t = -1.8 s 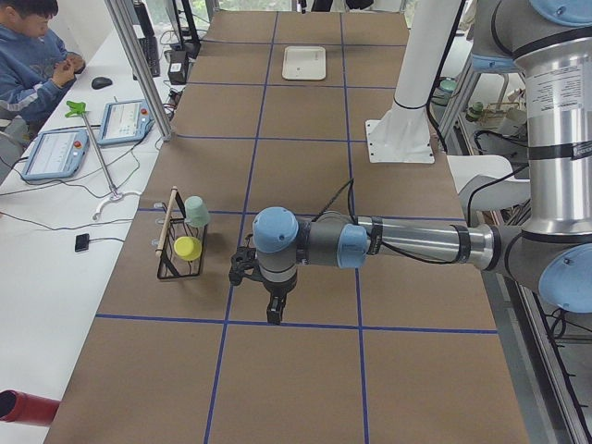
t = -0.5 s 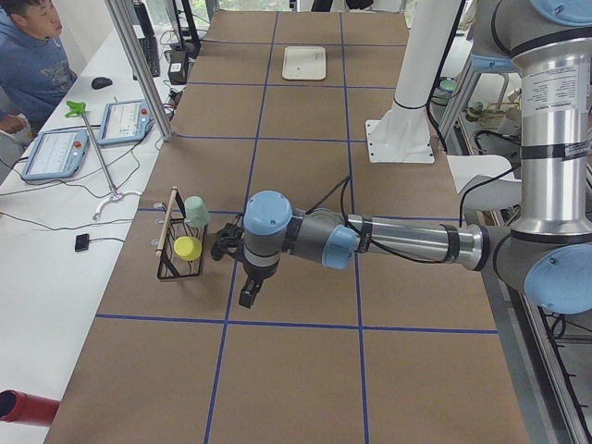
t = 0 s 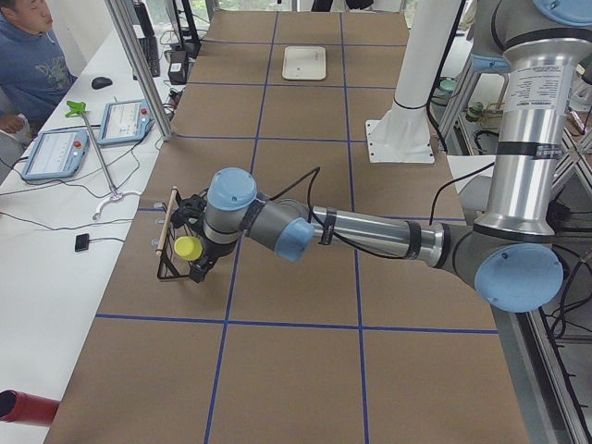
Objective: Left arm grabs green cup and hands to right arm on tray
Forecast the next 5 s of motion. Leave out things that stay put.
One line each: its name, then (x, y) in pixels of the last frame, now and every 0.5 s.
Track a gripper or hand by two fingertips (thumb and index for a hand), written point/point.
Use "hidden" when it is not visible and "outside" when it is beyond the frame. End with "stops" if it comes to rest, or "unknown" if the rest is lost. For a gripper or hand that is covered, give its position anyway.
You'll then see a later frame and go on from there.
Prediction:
pale green cup: hidden hidden (197, 212) (197, 212) (197, 212) (197, 212) (196, 212) (191, 199) (195, 177) (212, 147) hidden
human hand on the right: outside outside (51, 71)/(62, 71) (48, 71)/(59, 71) (44, 70)/(55, 72) (49, 71)/(60, 73) (54, 71)/(64, 75) (52, 77)/(60, 82) (49, 81)/(55, 88) stops
robot's left gripper: (187, 270)/(208, 245) (177, 234)/(197, 210) (186, 207)/(202, 185) (185, 210)/(199, 191) (189, 213)/(202, 195) (190, 214)/(204, 197) (190, 213)/(199, 201) (184, 199)/(194, 188) (186, 174)/(197, 162) (205, 150)/(212, 137) (231, 119)/(236, 104)
robot's right gripper: (276, 4)/outside (269, 8)/outside (268, 12)/(264, 3) (268, 13)/(264, 3) (268, 13)/(264, 3) (268, 13)/(264, 3) (268, 12)/(264, 3) (268, 12)/(264, 3) (268, 12)/(263, 3) (267, 13)/(264, 4) (265, 21)/(263, 17)

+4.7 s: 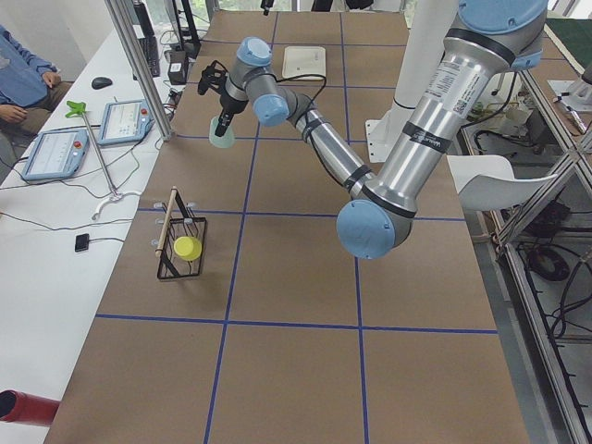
robot's left gripper: (218, 136)/(224, 122) (244, 101)/(248, 86) (271, 69)/(274, 51) (287, 46)/(289, 26) (293, 36)/(295, 16) (297, 36)/(298, 16) (310, 36)/(312, 16) (314, 34)/(315, 14) (314, 34)/(315, 14) (314, 34)/(315, 14) (314, 36)/(316, 7)
robot's right gripper: (266, 15)/(263, 9) (267, 21)/(265, 22) (276, 13)/(272, 21) (291, 4)/(284, 22) (311, 1)/(304, 27) outside/(308, 25) outside/(308, 24) outside/(308, 24) outside/(310, 23) outside/(310, 20) (316, 3)/(313, 16)

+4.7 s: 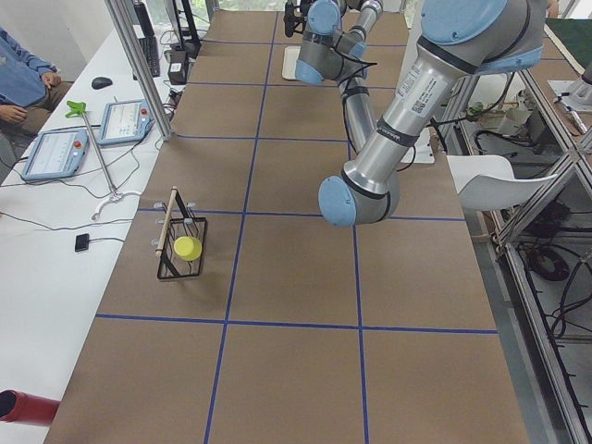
pale green cup: hidden hidden hidden (291, 39) (276, 35) (268, 30) (271, 24) (279, 20) (285, 16) (288, 19) (290, 22)
robot's left gripper: (314, 34)/(315, 13) (313, 36)/(315, 5) (308, 34)/(309, 4) (305, 43)/(306, 13) (298, 68)/(299, 40) (284, 99)/(286, 75) (268, 132)/(273, 114) (258, 172)/(269, 157) (251, 232)/(266, 211) (276, 323)/(283, 292) (298, 330)/(303, 296)
robot's right gripper: outside/(311, 19) (316, 9)/(315, 11) (311, 15)/(311, 16) (294, 28)/(294, 29) (274, 36)/(274, 36) (264, 29)/(264, 29) (272, 29)/(272, 29) (281, 24)/(281, 24) (288, 22)/(288, 22) (290, 22)/(290, 22) (291, 26)/(291, 25)

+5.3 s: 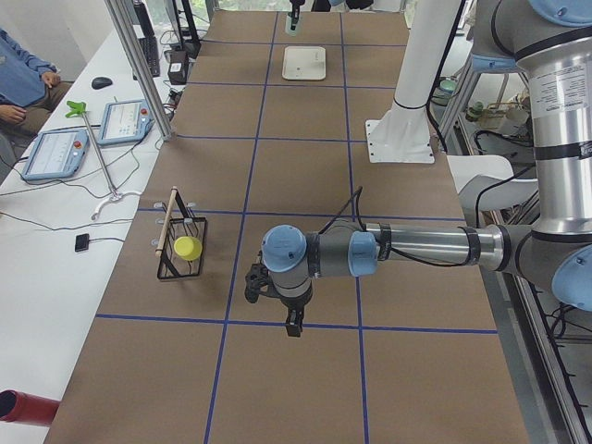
pale green cup: (291, 24) (293, 36) (295, 49) (296, 57) stops
human hand on the right: (46, 80)/(52, 87) (46, 80)/(51, 87) (46, 80)/(51, 86) (46, 80)/(51, 86) (47, 80)/(54, 86) (50, 81)/(63, 83) (52, 82)/(68, 81) (49, 79)/(65, 80) (51, 75)/(64, 77) (52, 72)/(64, 74) (53, 70)/(64, 73)
robot's right gripper: (294, 32)/(294, 32) (300, 49)/(300, 49) (304, 59)/(303, 55) (304, 56)/(301, 46) (295, 45)/(293, 35) (290, 23)/(287, 13) (304, 8)/outside (314, 4)/outside stops

